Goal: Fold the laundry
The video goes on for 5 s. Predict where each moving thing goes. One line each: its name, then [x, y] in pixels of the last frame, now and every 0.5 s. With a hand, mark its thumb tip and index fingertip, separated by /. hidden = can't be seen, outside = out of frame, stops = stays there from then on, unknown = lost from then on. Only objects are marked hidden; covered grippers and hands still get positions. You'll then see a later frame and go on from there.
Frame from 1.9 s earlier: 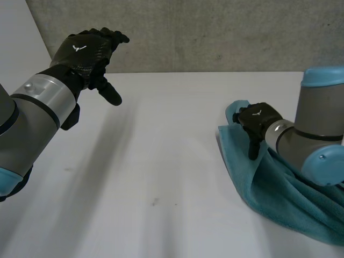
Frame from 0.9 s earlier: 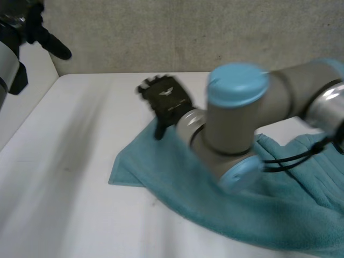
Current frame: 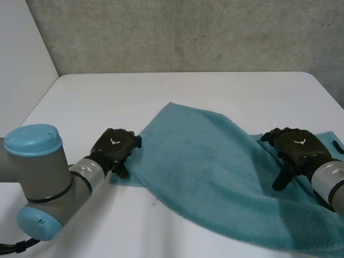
teal towel: [238, 183] [238, 183] [223, 168] [200, 161] [193, 160] [192, 160] [192, 160] [189, 158] [182, 145] [178, 101] [174, 51]
left robot hand: [126, 176]/[140, 145] [134, 173]/[145, 158] [82, 123]/[87, 111] [46, 114]/[49, 102] [44, 116]/[46, 104] [46, 118]/[48, 105] [47, 119]/[49, 106] [47, 119]/[49, 106] [47, 124]/[50, 112] [48, 97]/[51, 83] [48, 60]/[51, 45]
right robot hand: [277, 188]/[262, 139] [278, 189]/[264, 140] [282, 188]/[265, 136] [261, 224]/[240, 178] [234, 252]/[208, 208] [230, 254]/[205, 209] [231, 249]/[208, 203] [247, 225]/[229, 189] [284, 181]/[272, 157] [300, 128]/[291, 108] [311, 74]/[304, 55]

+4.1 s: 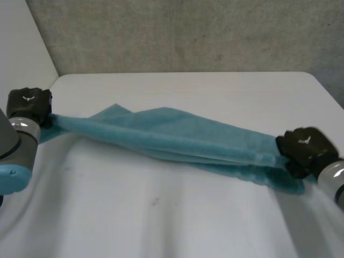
teal towel: [181, 142] [177, 91] [173, 41] [177, 51] [185, 102] [191, 143] [191, 139] [191, 139] [191, 139] [190, 137] [205, 138]
left robot hand: [47, 126]/[51, 113] [48, 89]/[51, 75] [48, 53]/[51, 38] [55, 62]/[60, 44] [65, 101]/[74, 81] [77, 129]/[88, 105] [94, 116]/[104, 81] [89, 124]/[99, 94] [98, 136]/[105, 116] [89, 141]/[100, 107] [83, 142]/[96, 101]
right robot hand: [292, 171]/[281, 150] [302, 117]/[294, 97] [313, 63]/[306, 44] [314, 66]/[305, 48] [307, 108]/[294, 91] [299, 134]/[284, 117] [281, 101]/[277, 75] [298, 137]/[292, 114] [278, 139]/[271, 117] [292, 154]/[284, 126] [300, 163]/[291, 131]

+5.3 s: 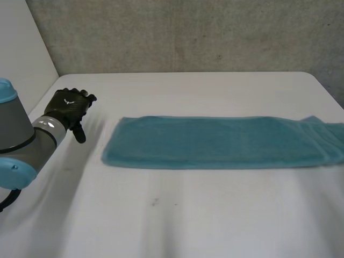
teal towel: [228, 143] [224, 143] [220, 144] [218, 144] [208, 144] [188, 143] [180, 143] stops
left robot hand: [82, 141]/[95, 99] [73, 145]/[85, 102] [68, 148]/[80, 105] [69, 152]/[81, 109] [68, 155]/[81, 111] [66, 154]/[79, 109] [94, 148]/[110, 102] [122, 156]/[138, 118] [123, 163]/[138, 135] [110, 158]/[124, 131] [112, 164]/[126, 132]
right robot hand: outside outside [163, 150]/[146, 124] [238, 147]/[233, 124] [250, 147]/[247, 125] [165, 153]/[153, 127] [176, 143]/[164, 106] [226, 154]/[218, 114] [243, 171]/[239, 139] [242, 167]/[240, 144] [237, 163]/[236, 145]

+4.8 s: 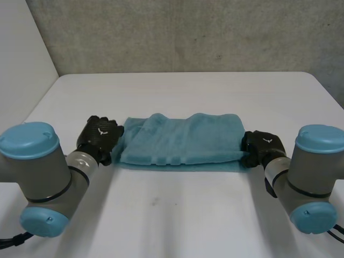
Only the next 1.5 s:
teal towel: [180, 143] [177, 145] [174, 148] [170, 150]
left robot hand: [107, 163]/[122, 132] [120, 166]/[132, 132] [133, 170]/[143, 133] [146, 174]/[153, 133]
right robot hand: [245, 163]/[243, 148] [226, 163]/[224, 141] [207, 163]/[204, 134] [189, 162]/[184, 127]

